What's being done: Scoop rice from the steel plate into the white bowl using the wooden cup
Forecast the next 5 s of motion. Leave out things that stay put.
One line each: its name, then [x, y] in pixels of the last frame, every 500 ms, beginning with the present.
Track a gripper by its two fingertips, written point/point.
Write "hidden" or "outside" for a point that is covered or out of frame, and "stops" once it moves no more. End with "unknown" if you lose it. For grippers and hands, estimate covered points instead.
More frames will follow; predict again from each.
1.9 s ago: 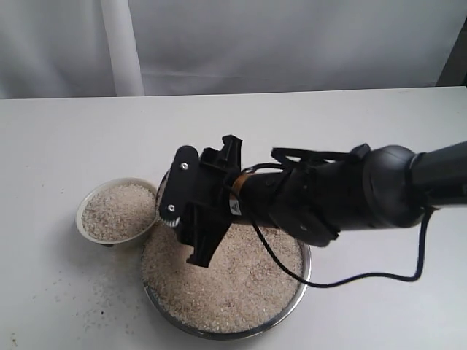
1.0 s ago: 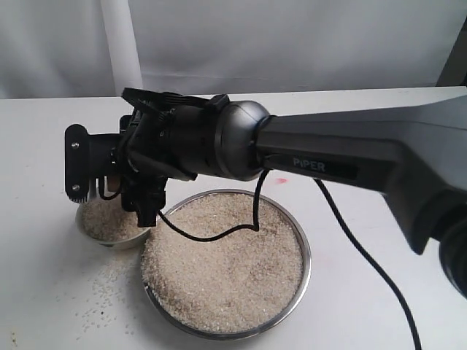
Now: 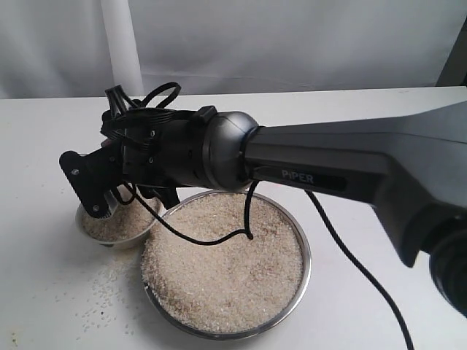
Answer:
brown wooden cup: [125, 159] [128, 146] [126, 140] [127, 136] [131, 133] [134, 131] [215, 108] [351, 136] [390, 123] [371, 158] [360, 185]
robot's right gripper: [150, 168]/[127, 124] [156, 160]/[125, 120] [138, 155]/[98, 120] [139, 148]/[96, 115] [136, 167]/[110, 122] [84, 157]/[98, 96] [193, 142]/[228, 91] [304, 143]/[355, 121] [341, 123]/[397, 115] [336, 160]/[387, 151] [327, 189]/[373, 177]

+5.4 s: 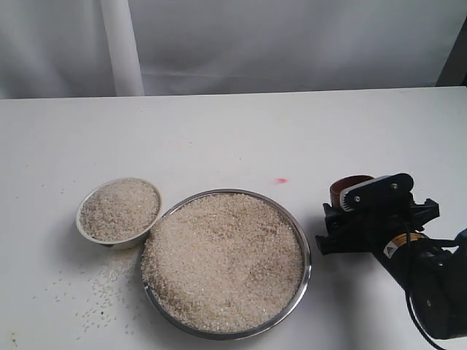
brown wooden cup: [356, 203] [362, 208] [366, 210] hidden hidden hidden [368, 212] stops
robot's right gripper: [327, 207]/[371, 191] [328, 214]/[372, 197] [326, 212]/[379, 192] [327, 182]/[383, 163] [342, 141]/[409, 122] [368, 134]/[393, 128] [378, 136]/[378, 136] [387, 137]/[387, 137] [433, 109]/[433, 109] outside outside

